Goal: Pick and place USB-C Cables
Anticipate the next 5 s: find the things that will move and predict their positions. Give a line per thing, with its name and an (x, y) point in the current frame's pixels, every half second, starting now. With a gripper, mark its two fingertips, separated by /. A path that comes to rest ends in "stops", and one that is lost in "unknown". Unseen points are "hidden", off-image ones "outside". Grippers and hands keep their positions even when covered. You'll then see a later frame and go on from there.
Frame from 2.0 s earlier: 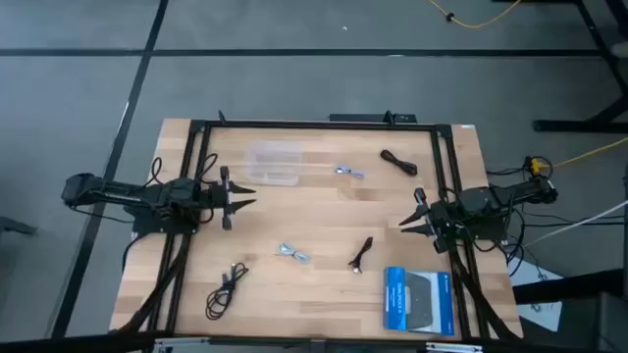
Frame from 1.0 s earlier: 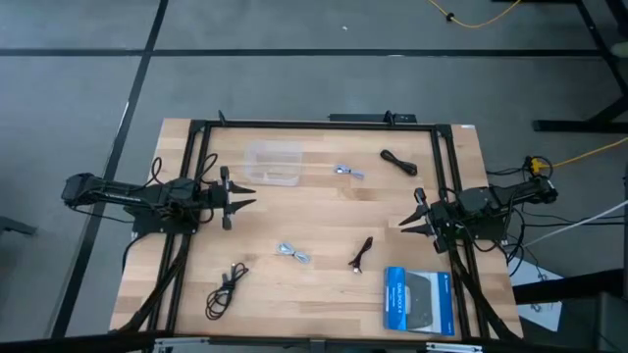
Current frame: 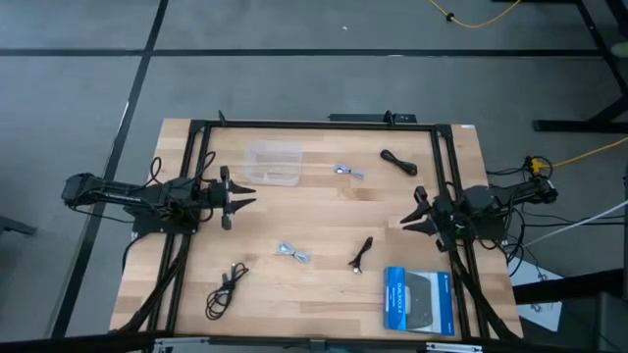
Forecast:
robot's left gripper: (256, 192)/(256, 198) (256, 189)/(256, 195) (254, 184)/(256, 190) (253, 181)/(255, 187) stops
robot's right gripper: (403, 228)/(401, 223) (414, 169)/(416, 164) (420, 138)/(424, 134) (408, 150)/(412, 147) (399, 160)/(402, 158) (392, 159)/(396, 157) (391, 164)/(394, 162) (367, 160)/(370, 158) (349, 169)/(351, 166) (341, 165)/(343, 162) (342, 172)/(344, 170)

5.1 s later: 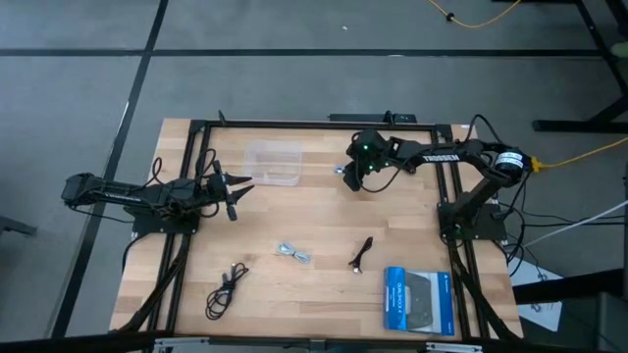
lavender coiled cable: (348, 172) (348, 172) (348, 172) (333, 173) (289, 155) (281, 161) stops
robot's right gripper: (343, 173)/(345, 169) (348, 176)/(352, 169) (350, 176)/(354, 171) (333, 177)/(333, 176) (286, 160)/(286, 158) (282, 154)/(285, 149) (312, 164)/(315, 157) (357, 185)/(359, 178) (389, 192)/(391, 184) (392, 198)/(396, 192) (391, 171)/(399, 167)

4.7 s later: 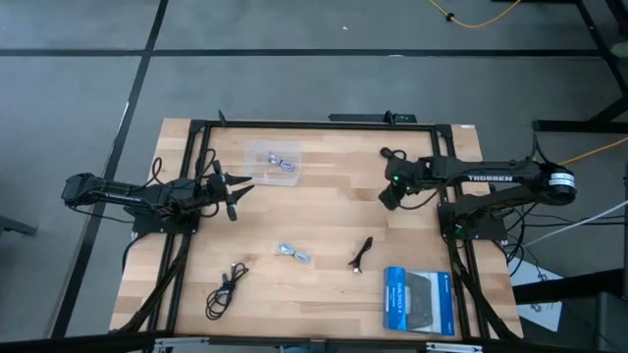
tightly bundled black cable: (398, 163) (398, 163) (398, 163) (398, 163) (399, 166) (374, 150) (327, 132) (286, 138) (279, 156) (274, 170) (274, 170)
robot's right gripper: (390, 189)/(396, 184) (392, 165)/(400, 161) (395, 160)/(402, 157) (395, 161)/(401, 157) (402, 173)/(408, 168) (398, 170)/(400, 168) (327, 142)/(329, 140) (290, 147)/(291, 144) (280, 163)/(282, 152) (305, 169)/(309, 159) (317, 174)/(321, 163)

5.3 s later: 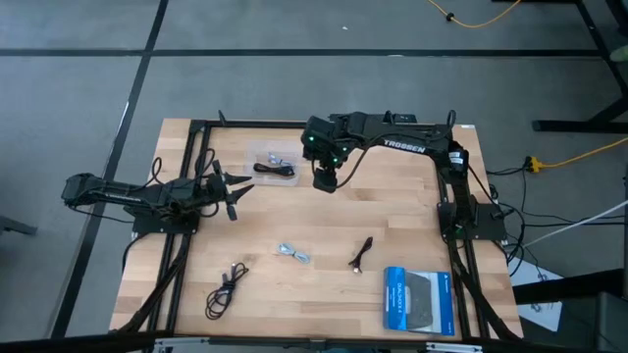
small black cable: (361, 255) (361, 255) (361, 255) (361, 255) (361, 255) (361, 255) (361, 255) (361, 255) (361, 255) (359, 253) (342, 235)
robot's right gripper: (319, 179)/(322, 167) (341, 192)/(344, 180) (379, 204)/(381, 189) (366, 225)/(367, 213) (367, 248)/(363, 234) (365, 256)/(359, 243) (369, 257)/(362, 245) (363, 248)/(362, 246) (363, 256)/(360, 249) (361, 261)/(356, 249) (338, 236)/(337, 235)

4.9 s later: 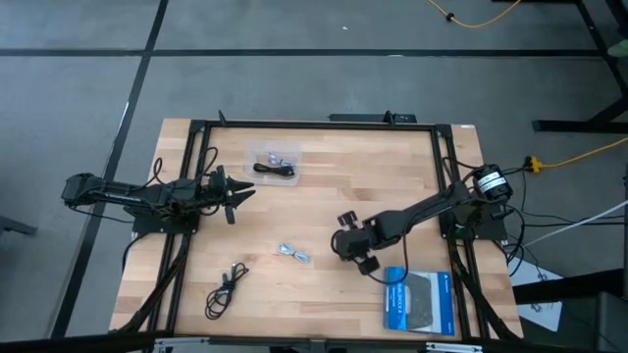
small black cable: (350, 247) (307, 184) (295, 172) (283, 159) stops
pale blue-white coiled cable: (293, 253) (293, 253) (293, 253) (293, 253) (293, 253) (293, 253) (293, 253) (291, 244) (282, 204) (279, 185) (275, 166)
robot's right gripper: (347, 248)/(345, 245) (306, 186)/(306, 186) (268, 146)/(268, 146) (271, 140)/(273, 131) (296, 210)/(297, 201) (295, 238)/(296, 227) (292, 252)/(294, 242) (295, 257)/(296, 248) (276, 189)/(276, 187) (280, 151)/(281, 148) (284, 179)/(289, 167)

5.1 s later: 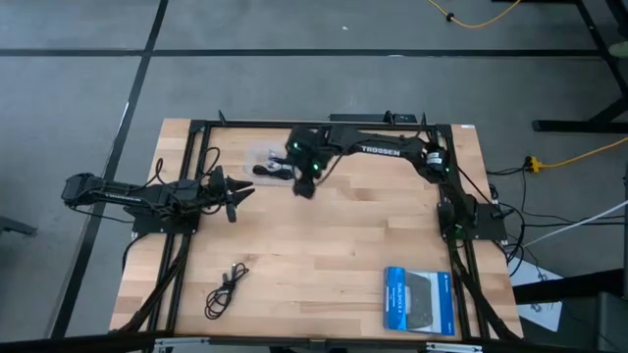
large loosely coiled black cable: (226, 291) (226, 291) (226, 291) (226, 291) (226, 291) (226, 291) (226, 291) (226, 291) (226, 291) (229, 295) (241, 282)
robot's left gripper: (253, 184)/(255, 189) (253, 182)/(254, 186) (252, 175)/(252, 179) (238, 225)/(239, 229) (232, 260)/(233, 264) (220, 278)/(222, 281) (223, 288)/(225, 292) (221, 285)/(225, 292) (227, 282)/(233, 290) (227, 287)/(232, 294) (240, 278)/(240, 278)
robot's right gripper: (295, 193)/(300, 182) (346, 209)/(349, 194) (348, 222)/(346, 206) (348, 221)/(346, 205) (365, 219)/(363, 202) (390, 227)/(392, 212) stops

